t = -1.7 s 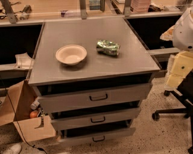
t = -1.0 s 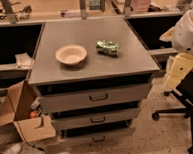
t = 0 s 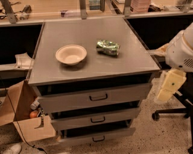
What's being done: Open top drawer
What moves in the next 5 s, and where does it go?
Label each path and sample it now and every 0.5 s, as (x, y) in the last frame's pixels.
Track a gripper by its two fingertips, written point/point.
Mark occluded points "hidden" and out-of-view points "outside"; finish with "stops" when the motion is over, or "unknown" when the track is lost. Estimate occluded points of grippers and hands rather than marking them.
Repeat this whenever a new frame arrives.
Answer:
robot gripper with yellow fingers: (152, 53)/(159, 102) (147, 66)/(149, 115) (145, 71)/(147, 120) (138, 76)/(139, 125) (133, 80)/(133, 128) (129, 83)/(129, 130) (125, 86)/(124, 132) (123, 86)/(122, 131) (115, 85)/(114, 127) (114, 85)/(113, 125) (113, 85)/(111, 123)

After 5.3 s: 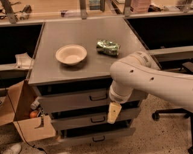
gray top drawer with black handle: (95, 93) (95, 93) (95, 93) (95, 93) (95, 95) (96, 99) (97, 103) stops
robot gripper with yellow fingers: (112, 85)/(111, 122) (110, 81)/(108, 117) (110, 81)/(108, 117) (108, 83)/(106, 117) (111, 86)/(109, 122) (116, 91)/(115, 128) (125, 97)/(122, 134) (124, 95)/(120, 132) (122, 96)/(119, 132) (120, 97)/(117, 133) (123, 99)/(122, 137)

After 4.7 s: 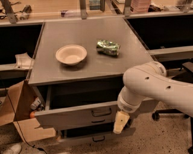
gray top drawer with black handle: (97, 103) (97, 105) (97, 107) (98, 108) (98, 108) (98, 108) (98, 108) (98, 110) (99, 113) (99, 114) (99, 114)
robot gripper with yellow fingers: (120, 97)/(117, 133) (125, 99)/(125, 140) (130, 102)/(133, 147) (134, 103)/(138, 151) (131, 101)/(133, 146) (127, 100)/(128, 143) (125, 103)/(127, 146) (125, 105)/(129, 150) (132, 112)/(142, 153) (138, 116)/(154, 153) (138, 114)/(153, 153)

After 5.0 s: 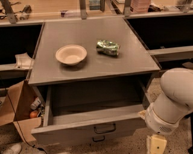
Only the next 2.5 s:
robot gripper with yellow fingers: (138, 114)/(153, 153) (135, 112)/(148, 153) (131, 110)/(144, 153) (128, 108)/(139, 153) (125, 111)/(136, 153) (126, 114)/(139, 153)

